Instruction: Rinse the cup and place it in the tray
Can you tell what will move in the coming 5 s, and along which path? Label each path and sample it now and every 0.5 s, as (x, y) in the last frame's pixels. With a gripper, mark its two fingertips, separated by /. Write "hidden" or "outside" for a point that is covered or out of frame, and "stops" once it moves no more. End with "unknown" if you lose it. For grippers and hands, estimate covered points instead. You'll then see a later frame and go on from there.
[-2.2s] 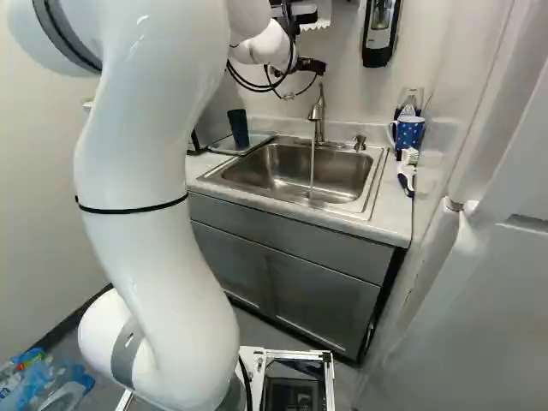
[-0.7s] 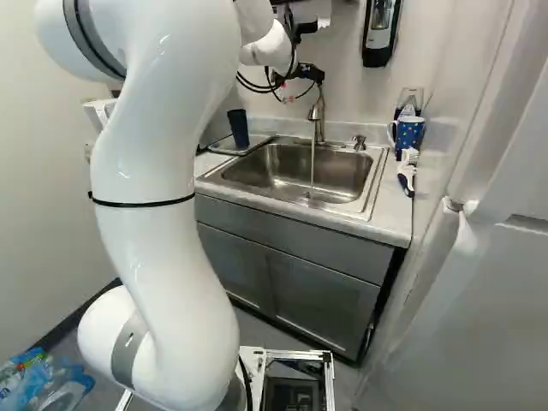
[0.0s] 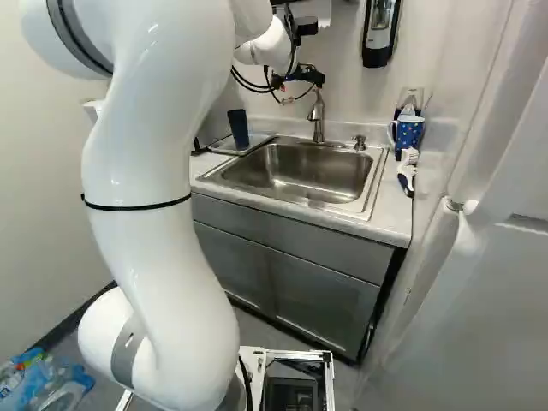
black robot gripper: (283, 89)/(321, 87) (283, 86)/(325, 83) (276, 83)/(316, 81) (268, 80)/(308, 79) (261, 89)/(301, 88) (253, 102)/(296, 103) (247, 116)/(294, 120) (247, 120)/(297, 124) stops

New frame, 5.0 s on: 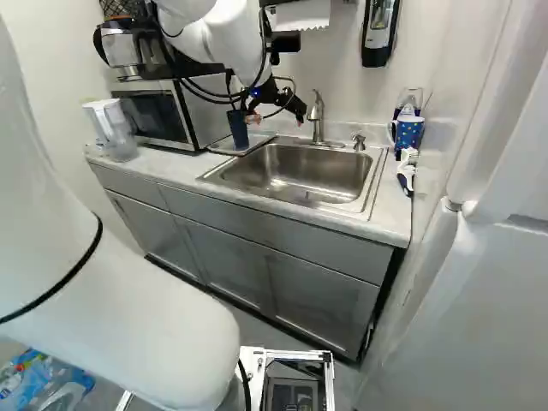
metal faucet handle: (318, 96) (319, 95) (323, 93) (325, 92) (327, 92) stops
black robot gripper: (249, 121)/(299, 126) (249, 121)/(299, 126) (249, 121)/(299, 126) (249, 121)/(299, 126) (249, 121)/(299, 126) (249, 121)/(299, 126) (250, 122)/(299, 126) (252, 126)/(299, 129) (254, 130)/(299, 132) (255, 135)/(298, 137) (252, 144)/(294, 148)

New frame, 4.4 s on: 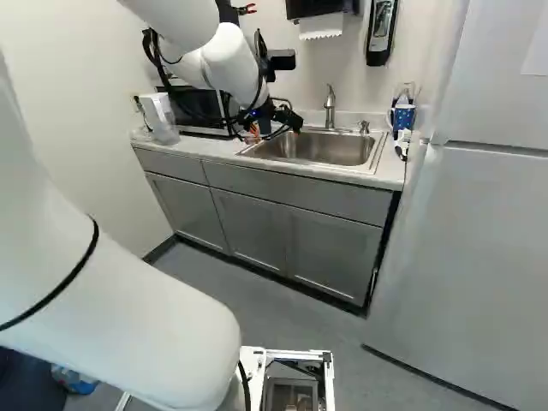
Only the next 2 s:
black robot gripper: (255, 134)/(299, 134) (252, 142)/(295, 146) (247, 153)/(290, 159) (239, 167)/(284, 175) (233, 179)/(279, 188)

